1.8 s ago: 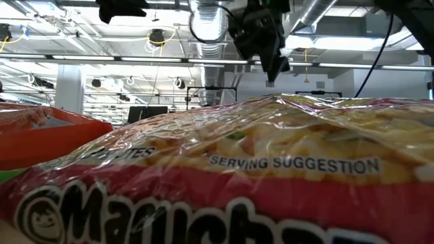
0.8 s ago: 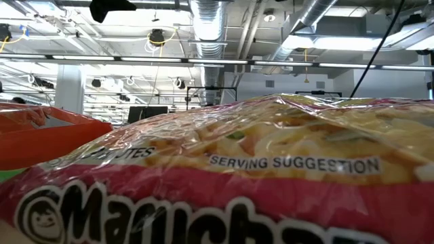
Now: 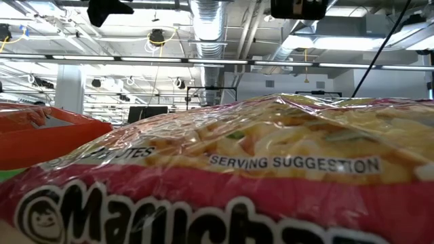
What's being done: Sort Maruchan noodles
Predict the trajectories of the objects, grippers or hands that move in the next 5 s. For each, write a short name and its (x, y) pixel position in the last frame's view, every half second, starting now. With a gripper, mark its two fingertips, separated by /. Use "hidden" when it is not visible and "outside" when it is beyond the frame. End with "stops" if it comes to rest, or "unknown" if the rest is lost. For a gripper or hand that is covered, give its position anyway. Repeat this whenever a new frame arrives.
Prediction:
pink Maruchan noodle packet: (241, 176) (241, 176) (239, 178) (220, 176) (193, 174) (201, 176) (209, 178) (214, 180) stops
pink and green Maruchan noodle packet: (356, 129) (356, 129) (354, 128) (341, 127) (309, 121) (277, 101) (246, 81) (219, 67) (202, 62) (197, 61) (197, 60)
robot's left gripper: (134, 12)/(134, 2) (132, 15)/(132, 5) (132, 15)/(132, 5) (133, 15)/(132, 5) (133, 15)/(132, 5) (130, 26)/(131, 16) (137, 45)/(142, 29) (155, 49)/(162, 33) (168, 50)/(175, 34) (173, 59)/(181, 44) (182, 62)/(189, 47)
robot's right gripper: outside/(290, 10) (309, 60)/(312, 85) (317, 136)/(320, 144) (316, 167)/(322, 168) (293, 151)/(294, 151) (281, 95)/(281, 95) (249, 54)/(249, 54) (222, 59)/(222, 59) (203, 51)/(203, 51) stops

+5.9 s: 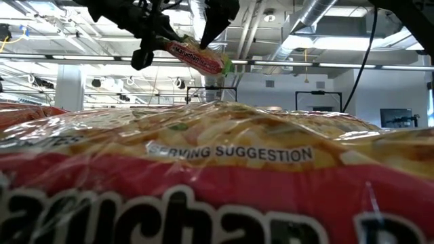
pink and green Maruchan noodle packet: (198, 57) (187, 58) (181, 75) (178, 98) hidden hidden hidden hidden hidden hidden hidden
robot's left gripper: (183, 50)/(184, 47) (172, 46)/(173, 44) (171, 65)/(172, 63) (166, 95)/(167, 94) (166, 111)/(167, 110) (163, 115)/(167, 111) (163, 110)/(168, 104) (176, 74)/(179, 65) (180, 40)/(181, 28) (173, 18)/(174, 4) (152, 18)/outside
robot's right gripper: (206, 50)/(206, 50) (241, 21)/(241, 22) (264, 2)/(265, 4) (262, 8)/(264, 9) (264, 12)/(266, 13) (264, 12)/(266, 13) (264, 12)/(266, 13) (275, 18)/(276, 19) (274, 4)/(274, 10) outside outside

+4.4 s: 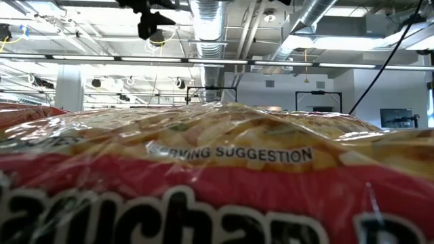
robot's left gripper: (175, 22)/(176, 8) (158, 17)/outside (121, 32)/(123, 15) (106, 28)/(106, 9) (104, 37)/(102, 22) (111, 50)/(111, 41) stops
robot's right gripper: outside/(269, 0) outside outside outside outside outside outside outside/(211, 18) (223, 65)/(218, 82) (227, 97)/(224, 108) (218, 113)/(218, 119)

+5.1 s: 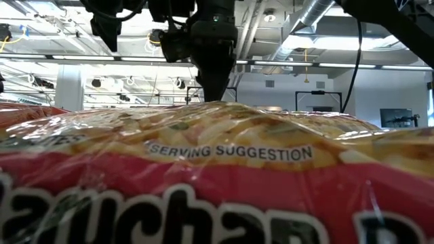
orange Maruchan noodle packet: hidden hidden hidden hidden hidden hidden hidden hidden (244, 92) (267, 78) (286, 88)
robot's right gripper: (213, 113)/(214, 118) (213, 114)/(216, 118) (236, 116)/(235, 118) (259, 143)/(253, 142) (251, 115)/(247, 119) (230, 133)/(230, 135) (232, 141)/(233, 139) (240, 136)/(240, 136) (252, 72)/(252, 72) (267, 64)/(267, 64) (280, 59)/(280, 59)

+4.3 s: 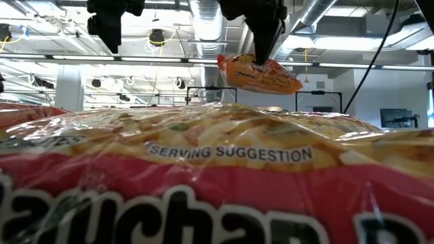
orange Maruchan noodle packet: (259, 75) (278, 84) (298, 94) (309, 103) (309, 111) (309, 119) (310, 121) hidden hidden hidden hidden
robot's right gripper: (264, 67)/(264, 67) (274, 56)/(274, 56) (302, 82)/(302, 82) (310, 100)/(311, 100) (307, 111)/(307, 111) (312, 115)/(312, 115) (312, 117)/(313, 116) (311, 118)/(314, 115) (303, 110)/(308, 108) (297, 114)/(302, 114) (304, 121)/(310, 120)

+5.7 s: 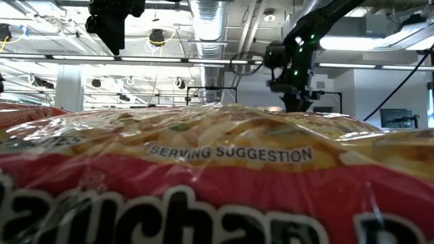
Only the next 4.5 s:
robot's left gripper: (118, 54)/(122, 49) (118, 54)/(122, 49) (118, 54)/(122, 50) (117, 54)/(122, 50) (114, 53)/(119, 46) (108, 46)/(111, 35) (96, 36)/(94, 21) (90, 32)/(87, 16) (88, 28)/(84, 12) (89, 26)/(85, 9)
robot's right gripper: (289, 125)/(294, 125) (301, 136)/(307, 134) (301, 131)/(306, 129) (296, 112)/(300, 111) (299, 106)/(302, 107) (293, 88)/(297, 92) (303, 69)/(307, 76) (303, 32)/(304, 49) outside outside/(250, 35)

